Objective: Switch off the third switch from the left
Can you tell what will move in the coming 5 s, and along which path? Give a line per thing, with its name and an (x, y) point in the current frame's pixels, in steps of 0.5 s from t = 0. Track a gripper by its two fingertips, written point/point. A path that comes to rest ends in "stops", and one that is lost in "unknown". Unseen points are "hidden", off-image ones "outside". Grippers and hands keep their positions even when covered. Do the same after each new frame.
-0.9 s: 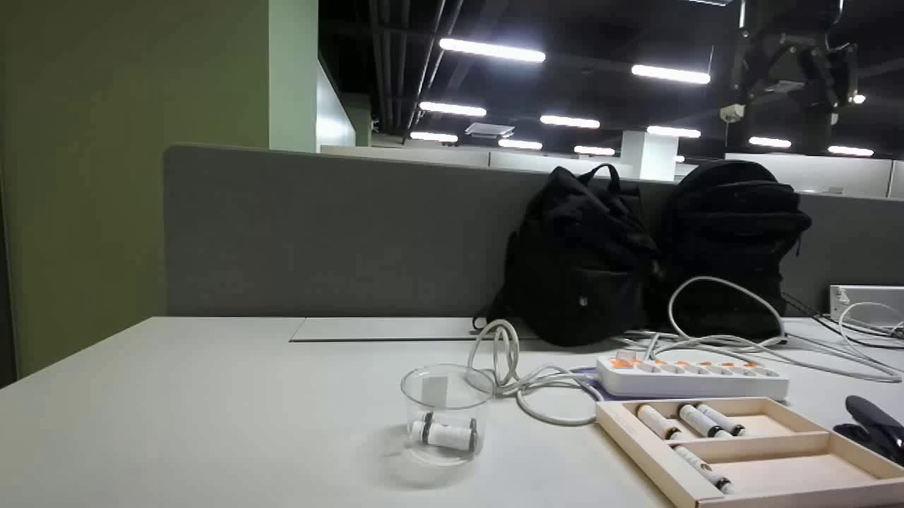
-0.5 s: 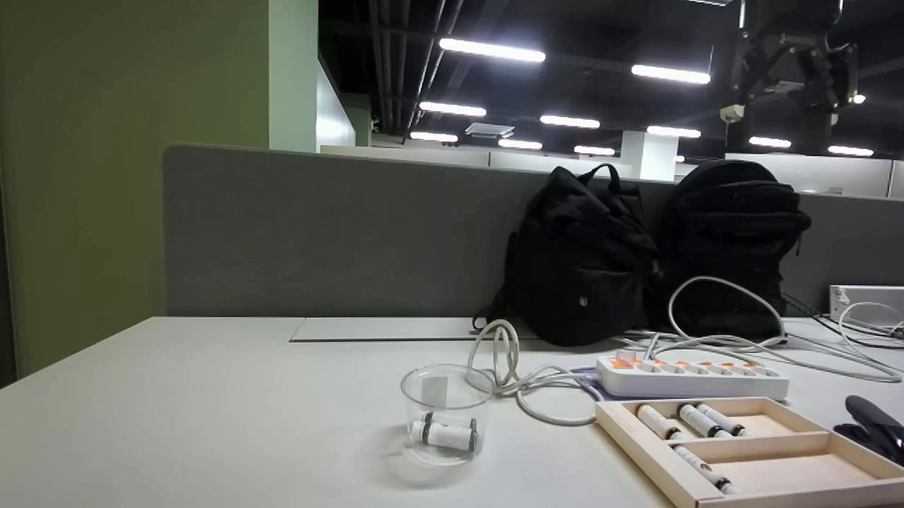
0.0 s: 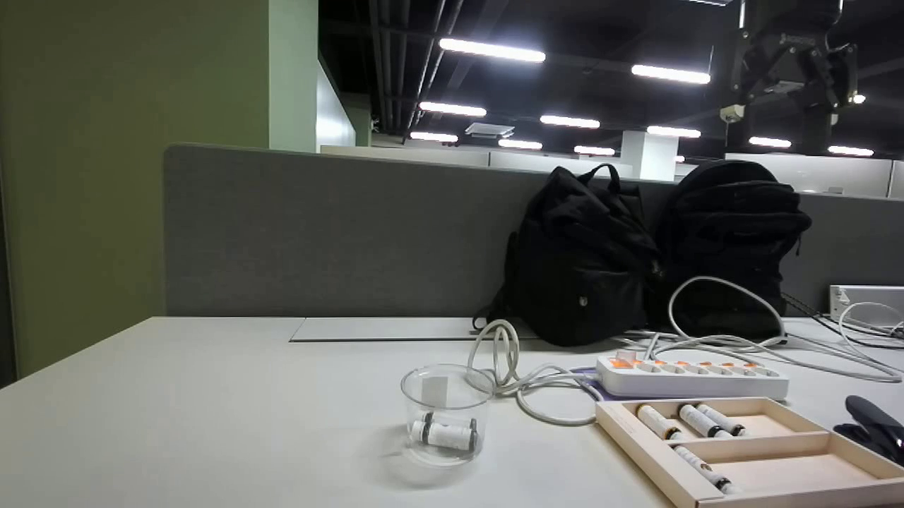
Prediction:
black robot gripper: (736, 148)/(814, 152) (741, 192)/(803, 196) (732, 204)/(790, 207) (703, 236)/(741, 241) (674, 283)/(696, 287) (663, 317)/(672, 320) (670, 334)/(674, 337) (668, 347)/(674, 349) (662, 355)/(668, 356) (658, 358)/(663, 361) (655, 358)/(661, 361)

